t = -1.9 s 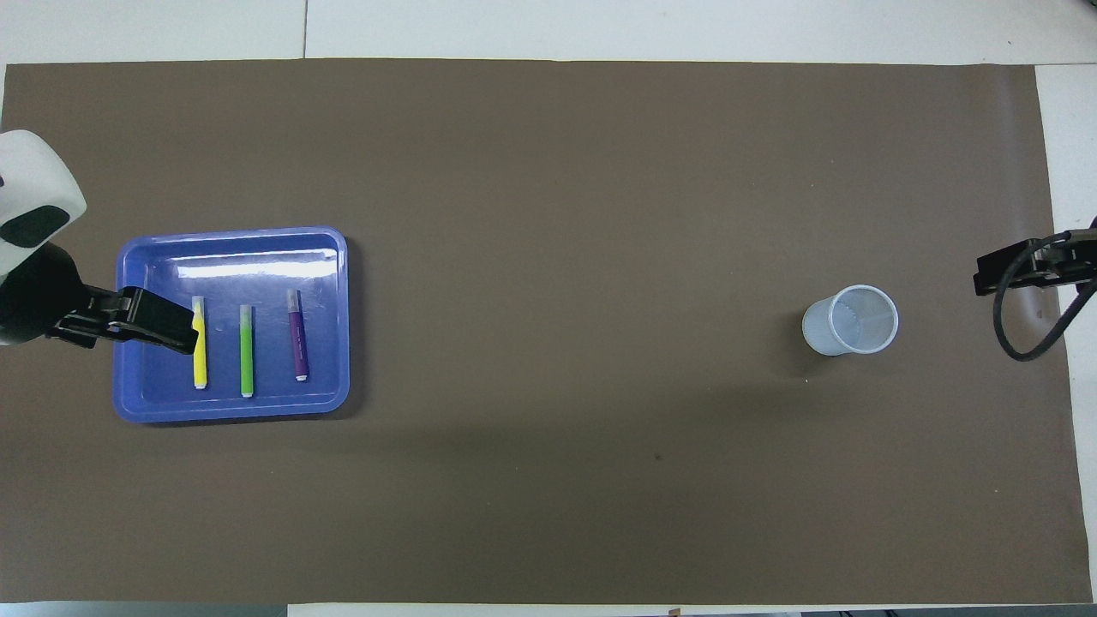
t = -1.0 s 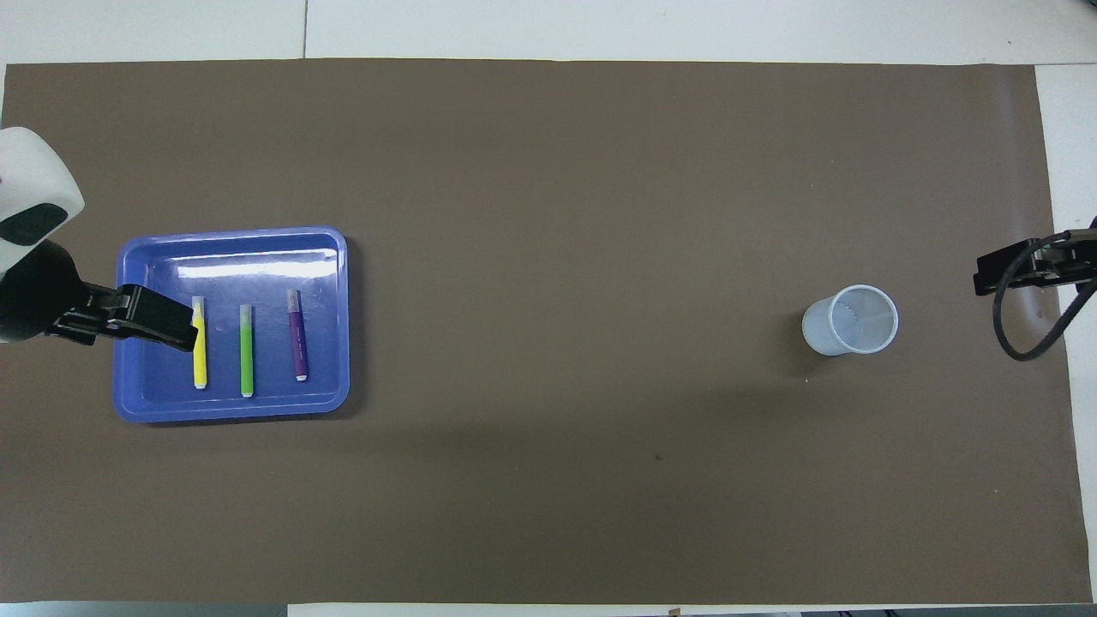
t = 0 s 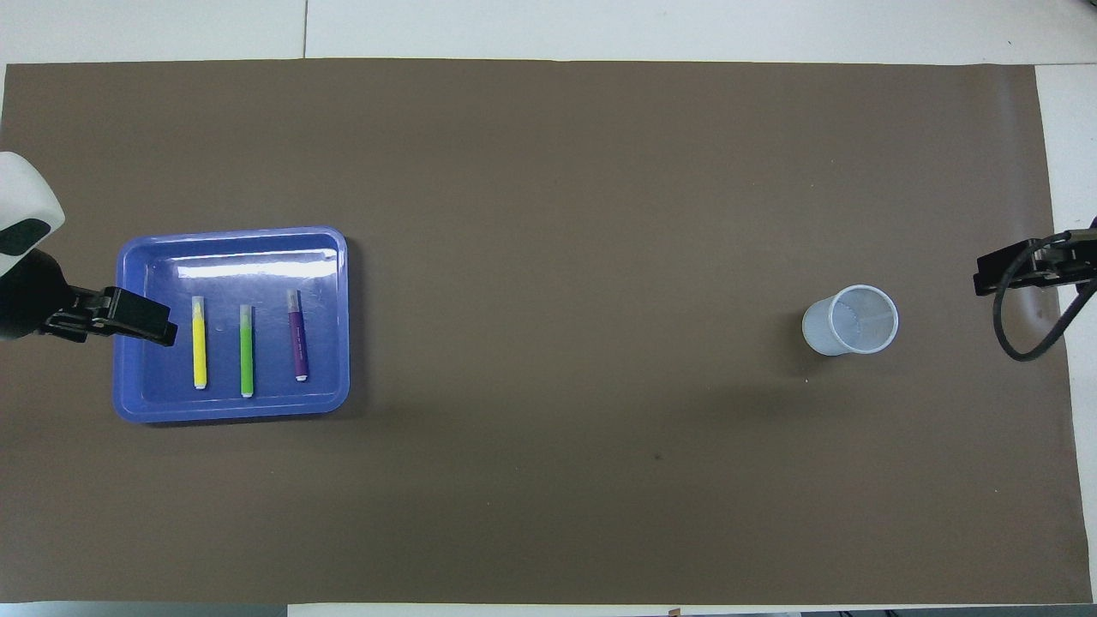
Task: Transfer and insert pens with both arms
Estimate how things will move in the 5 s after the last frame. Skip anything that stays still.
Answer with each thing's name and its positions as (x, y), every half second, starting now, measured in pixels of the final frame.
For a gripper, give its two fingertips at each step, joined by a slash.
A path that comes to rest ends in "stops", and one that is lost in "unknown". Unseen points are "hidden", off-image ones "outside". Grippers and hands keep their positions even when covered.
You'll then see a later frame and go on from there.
yellow pen: (199, 343) (199, 343) (199, 343) (199, 343) (199, 343) (193, 343) (182, 331) (220, 313) (317, 300) (429, 302) (490, 300)
robot's left gripper: (166, 334)/(83, 332) (181, 357)/(113, 352) (195, 359)/(135, 352) (218, 346)/(164, 341) (215, 347)/(176, 343) (197, 344)/(187, 343) (191, 336)/(180, 335) (197, 315)/(184, 317) (324, 297)/(314, 308) (440, 293)/(436, 308) (503, 295)/(503, 310)
robot's right gripper: (1079, 282)/(983, 284) (1079, 282)/(983, 284) (1079, 282)/(983, 284) (1076, 282)/(981, 284) (1075, 281)/(980, 284) (1067, 280)/(973, 284) (1049, 280)/(957, 284) (985, 270)/(907, 267) (891, 254)/(829, 228) (729, 258)/(683, 202) (633, 288)/(580, 236)

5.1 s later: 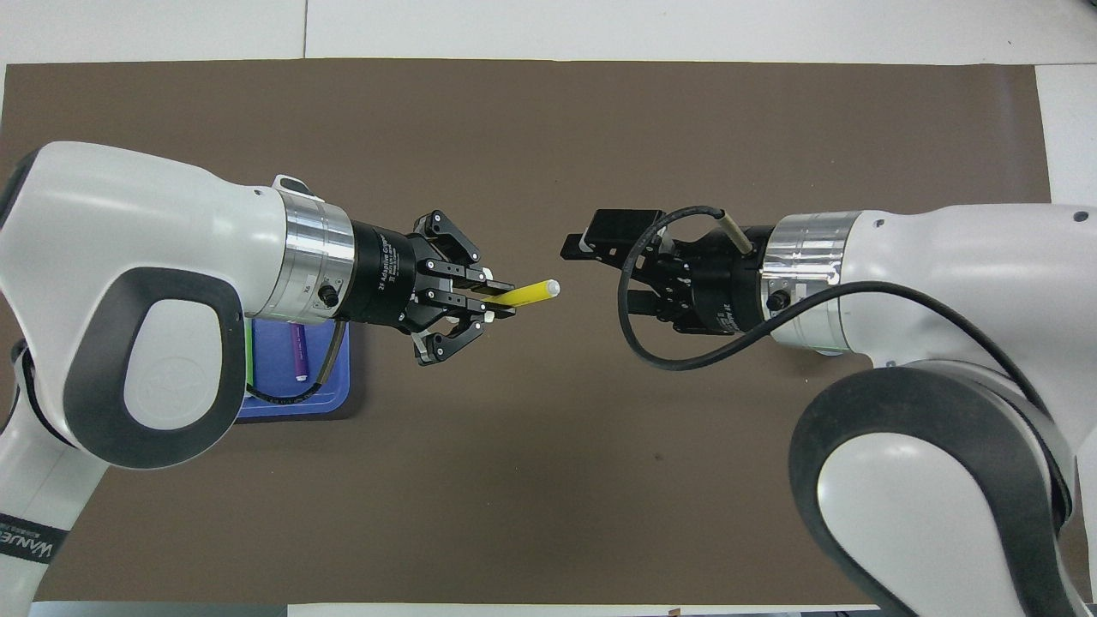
yellow pen: (506, 300) (504, 291) (502, 283) (506, 284) (507, 284) (507, 284) (508, 283) (513, 281) (611, 294) (777, 302) (882, 303)
robot's left gripper: (505, 291)/(505, 306) (506, 280)/(508, 296) (504, 274)/(507, 289) (510, 276)/(513, 291) (510, 276)/(513, 291) (510, 276)/(513, 291) (509, 274)/(512, 289) (501, 254)/(511, 307) (428, 224)/(434, 313) (326, 253)/(301, 333) (279, 327)/(219, 362)
robot's right gripper: (623, 298)/(569, 247) (596, 315)/(539, 268) (572, 301)/(522, 261) (556, 301)/(517, 271) (557, 285)/(525, 258) (555, 282)/(527, 258) (548, 274)/(537, 265) (555, 269)/(545, 260) (644, 278)/(631, 273) (875, 277)/(861, 280) (898, 282)/(884, 286)

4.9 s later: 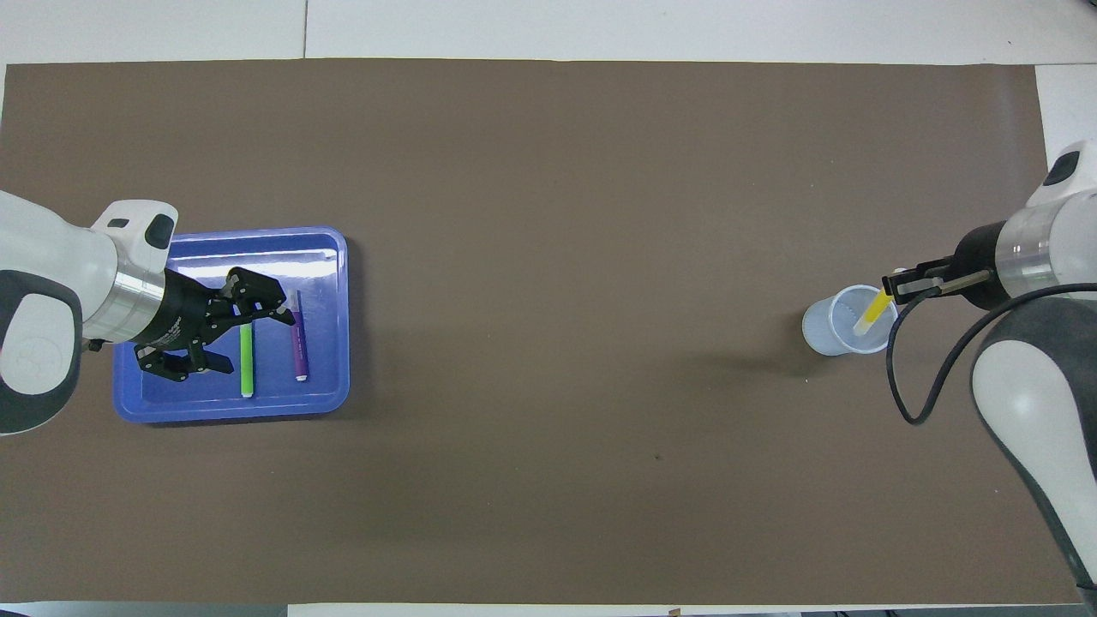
yellow pen: (879, 303) (897, 299) (887, 310) (866, 317) (861, 317) (859, 317) (859, 317) hidden hidden hidden hidden
green pen: (247, 351) (247, 351) (247, 351) (247, 351) (247, 351) (245, 351) (236, 351) (235, 342) (281, 318) (378, 304) (416, 292)
robot's left gripper: (285, 318)/(228, 361) (268, 341)/(207, 348) (270, 343)/(210, 344) (265, 344)/(211, 343) (267, 344)/(221, 342) (248, 339)/(237, 339) (247, 339)/(236, 339) (230, 331)/(219, 333) (284, 298)/(274, 307) (386, 290)/(380, 303) (441, 273)/(439, 289)
robot's right gripper: (901, 281)/(887, 285) (920, 278)/(907, 281) (908, 288)/(895, 291) (900, 304)/(878, 310) (907, 265)/(843, 278) (782, 267)/(734, 244) (651, 275)/(612, 218) (626, 282)/(590, 219) (591, 289)/(552, 231) (563, 290)/(520, 235) (525, 304)/(477, 255)

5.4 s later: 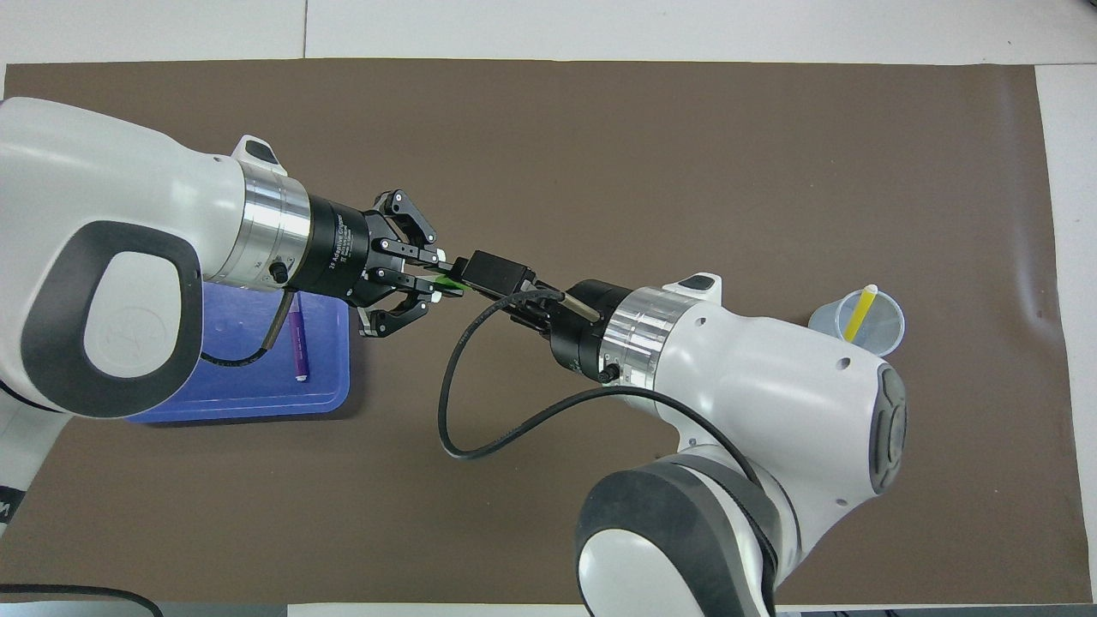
green pen: (447, 283) (447, 282) (447, 281) (446, 281) (447, 280) (516, 288) (676, 296) (826, 297) (891, 302) (878, 315) (867, 322)
robot's left gripper: (456, 272)/(454, 287) (456, 273)/(454, 288) (457, 272)/(455, 288) (458, 272)/(457, 287) (456, 270)/(455, 286) (451, 248)/(446, 303) (347, 264)/(317, 339) (307, 335)/(245, 361) (314, 346)/(253, 354) (318, 339)/(265, 345) (313, 326)/(263, 330)
robot's right gripper: (514, 308)/(458, 268) (513, 280)/(470, 252) (503, 279)/(470, 258) (496, 279)/(469, 263) (489, 276)/(477, 269) (509, 280)/(498, 273) (697, 290)/(683, 289) (886, 276)/(872, 282) (910, 284)/(897, 291) (896, 300)/(884, 306) (905, 298)/(868, 320)

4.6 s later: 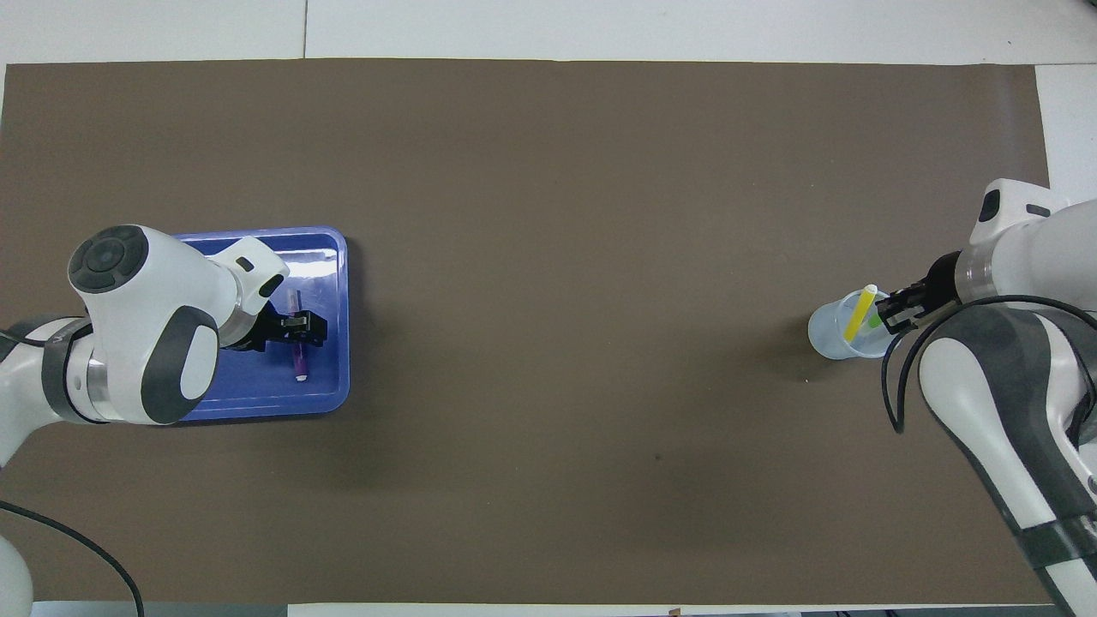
purple pen: (297, 334) (297, 334) (294, 335) (285, 336) (268, 334) (273, 316) (360, 282) (449, 274) (467, 272) (479, 271) (480, 271)
robot's left gripper: (317, 338)/(264, 343) (313, 326)/(263, 329) (302, 323)/(277, 325) (289, 322)/(278, 323) (270, 325)/(259, 327) (270, 301)/(259, 308) (364, 271)/(358, 284) (447, 265)/(444, 279) (476, 261)/(475, 275) stops
robot's right gripper: (893, 300)/(881, 307) (911, 294)/(866, 320) (899, 252)/(832, 287) (791, 265)/(727, 271) (716, 267)/(664, 232) (666, 266)/(619, 222) (625, 270)/(581, 221) (584, 284)/(537, 234) (555, 299)/(507, 259) (543, 292)/(506, 268) (543, 277)/(515, 256)

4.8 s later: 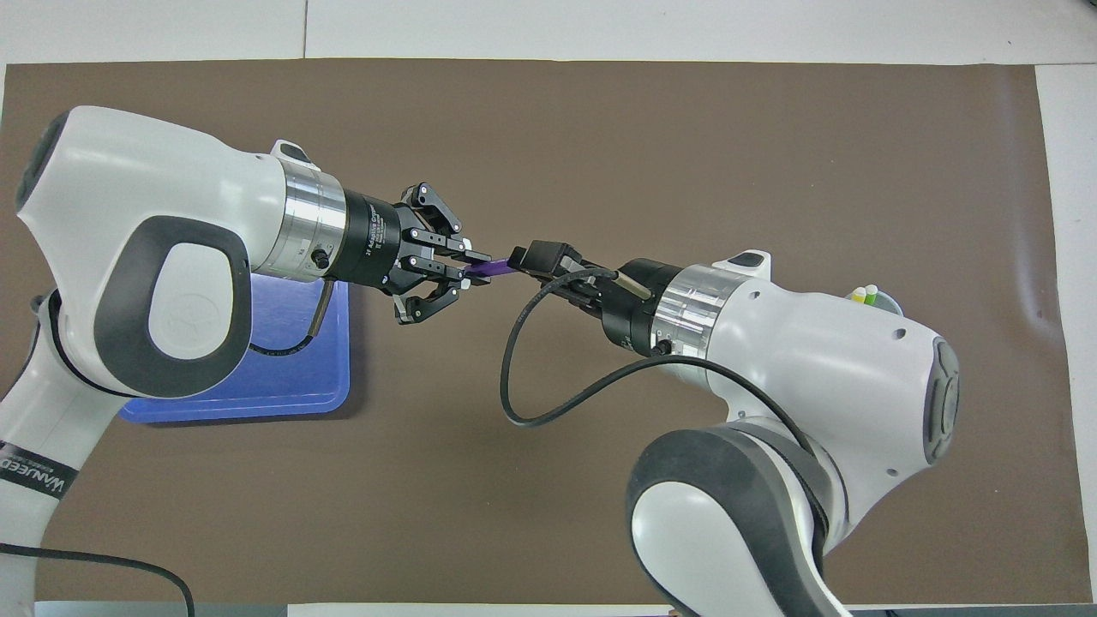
purple pen: (480, 271) (480, 271) (483, 270) (527, 273) (687, 283) (850, 294) (873, 306) (861, 314) (852, 315) stops
robot's left gripper: (482, 260)/(482, 275) (483, 260)/(482, 274) (484, 259)/(483, 274) (482, 239)/(482, 289) (468, 241)/(460, 322) (408, 258)/(383, 332) (370, 260)/(338, 329) (312, 278)/(264, 335) (310, 294)/(250, 340) (266, 291)/(194, 327) (196, 316)/(114, 325)
robot's right gripper: (544, 278)/(514, 257) (538, 272)/(517, 257) (532, 264)/(522, 257) (544, 262)/(534, 254) (723, 270)/(712, 270) (886, 276)/(873, 284) (887, 283)/(876, 292) (889, 290)/(866, 308) (1006, 242)/(929, 289) (1069, 277)/(983, 308) (1057, 272)/(966, 289)

